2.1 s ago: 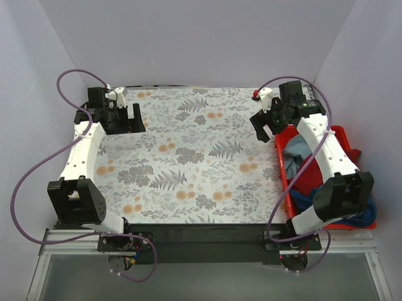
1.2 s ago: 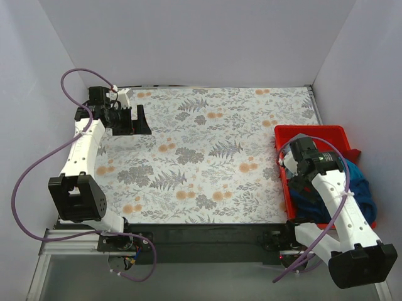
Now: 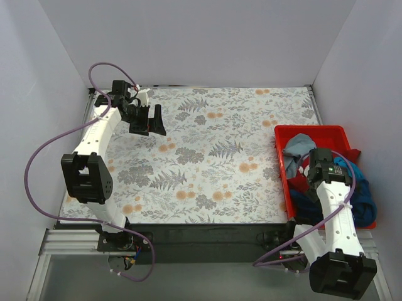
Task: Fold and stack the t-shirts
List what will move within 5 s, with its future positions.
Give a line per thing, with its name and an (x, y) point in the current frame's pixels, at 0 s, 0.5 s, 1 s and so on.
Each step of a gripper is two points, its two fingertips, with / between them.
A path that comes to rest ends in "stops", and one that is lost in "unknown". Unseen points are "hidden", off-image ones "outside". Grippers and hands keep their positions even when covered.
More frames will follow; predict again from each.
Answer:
navy blue t-shirt: (335, 203) (335, 203) (336, 205) (338, 200) (339, 169) (331, 127) (279, 86) (196, 112) (202, 155) stops
robot's left gripper: (149, 135)/(166, 134) (150, 135)/(167, 135) (150, 135)/(167, 135) (150, 135)/(168, 135) (150, 134)/(167, 134) (146, 123)/(164, 122) (121, 121)/(138, 114) (114, 113)/(132, 106) (135, 137)/(152, 141) (161, 157)/(169, 159) (165, 147)/(172, 148)
robot's right gripper: (340, 212)/(359, 194) (349, 209)/(367, 194) (355, 212)/(368, 203) (363, 198)/(363, 198) (388, 131)/(388, 131) (371, 75)/(371, 75) (279, 39)/(279, 39) (208, 67)/(208, 67) (244, 143)/(259, 136) (213, 173)/(219, 163) (219, 166)/(226, 157)

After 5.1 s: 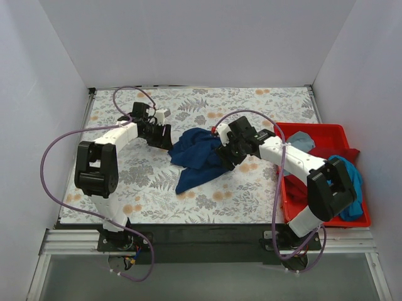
navy blue t-shirt: (202, 155) (203, 155) (205, 155) (198, 149) (188, 147) (187, 149) (187, 149) (187, 149) (188, 149) (185, 132) (180, 112)
robot's left gripper: (167, 148)/(174, 149) (174, 156)/(183, 159) (175, 158)/(176, 158) (150, 128)/(151, 129) (142, 137)/(143, 137) (141, 137)/(142, 137) (140, 136)/(141, 136) (136, 137)/(140, 137) (138, 140)/(139, 140) (116, 102)/(117, 101) (68, 78)/(69, 77)
robot's right gripper: (224, 167)/(232, 158) (230, 168)/(241, 161) (237, 156)/(237, 156) (234, 110)/(234, 110) (236, 138)/(241, 130) (243, 148)/(248, 142) (247, 147)/(247, 147) (248, 144)/(248, 144) (248, 144)/(248, 144) (252, 111)/(252, 111) (278, 66)/(278, 66)

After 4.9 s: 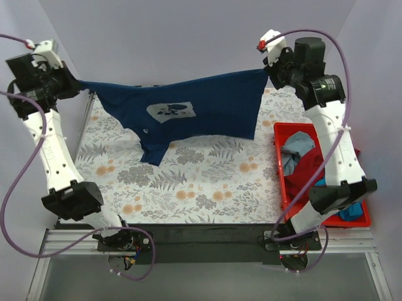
navy blue t-shirt: (181, 112) (179, 112) (179, 92) (169, 75) (175, 107) (182, 133) (181, 138) (181, 138) (181, 138) (181, 139) (180, 141)
robot's left gripper: (81, 84)/(82, 84) (57, 52)/(59, 52) (75, 48)/(76, 48) (47, 8)/(48, 8) (101, 118)/(102, 118) (116, 177)/(117, 178) (120, 179)/(121, 179) (113, 160)/(119, 163) (135, 188)/(139, 195) (141, 191)/(142, 193) (152, 189)/(154, 197)
robot's right gripper: (269, 72)/(269, 72) (288, 47)/(288, 47) (266, 38)/(266, 38) (289, 10)/(289, 10) (257, 117)/(257, 117) (260, 163)/(260, 163) (259, 169)/(259, 169) stops

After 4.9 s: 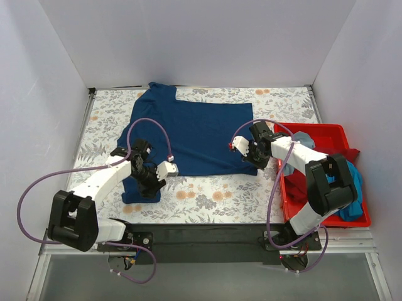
navy blue t-shirt: (180, 141) (180, 141) (180, 141) (179, 138) (179, 122) (173, 108) (153, 104) (153, 71) (154, 41) (172, 126) (174, 135)
robot's left gripper: (153, 192)/(154, 198) (132, 178)/(137, 184) (122, 177)/(127, 183) (129, 196)/(133, 206) (128, 181)/(129, 182) (77, 97)/(78, 97) (15, 48)/(18, 49) (47, 34)/(48, 34) (29, 25)/(31, 25) (110, 158)/(111, 159) (115, 184)/(116, 184)
robot's right gripper: (257, 167)/(257, 167) (257, 167)/(257, 167) (258, 169)/(258, 169) (258, 169)/(258, 169) (258, 164)/(258, 164) (259, 81)/(259, 81) (299, 37)/(299, 37) (254, 28)/(254, 28) (264, 20)/(264, 20) (245, 142)/(245, 142) (251, 161)/(251, 161)

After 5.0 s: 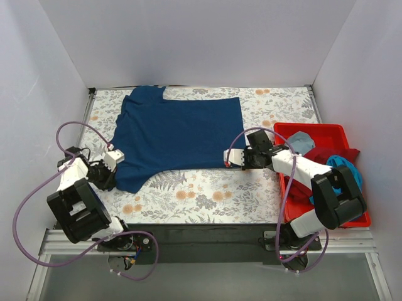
navy blue t-shirt: (174, 135) (174, 139) (175, 140) (175, 140) (175, 142) (174, 144) (175, 145) (175, 151) (175, 156) stops
robot's left gripper: (115, 185)/(116, 185) (113, 192)/(118, 198) (135, 194)/(137, 200) (136, 191)/(139, 198) (148, 199)/(148, 201) (144, 160)/(147, 163) (123, 176)/(128, 178) (121, 189)/(126, 191) (117, 150)/(127, 154) (112, 95)/(125, 93) (133, 101)/(145, 102)
robot's right gripper: (252, 161)/(252, 161) (254, 174)/(254, 160) (246, 168)/(248, 159) (247, 171)/(250, 163) (248, 171)/(251, 163) (249, 171)/(251, 164) (251, 173)/(253, 169) (254, 184)/(255, 180) (246, 146)/(250, 139) (242, 113)/(249, 108) (238, 110)/(247, 104)

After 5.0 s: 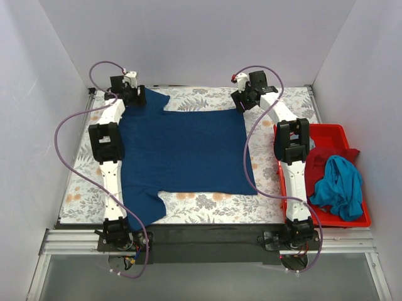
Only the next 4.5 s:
robot's left gripper: (133, 101)/(145, 102) (131, 101)/(143, 104) (126, 102)/(138, 104) (126, 105)/(138, 106) (125, 107)/(138, 106) (125, 108)/(137, 107) (132, 104)/(137, 104) (132, 101)/(140, 101) (125, 104)/(134, 104) (131, 107)/(137, 107)
robot's right gripper: (238, 110)/(247, 104) (236, 113)/(245, 106) (238, 110)/(238, 110) stops

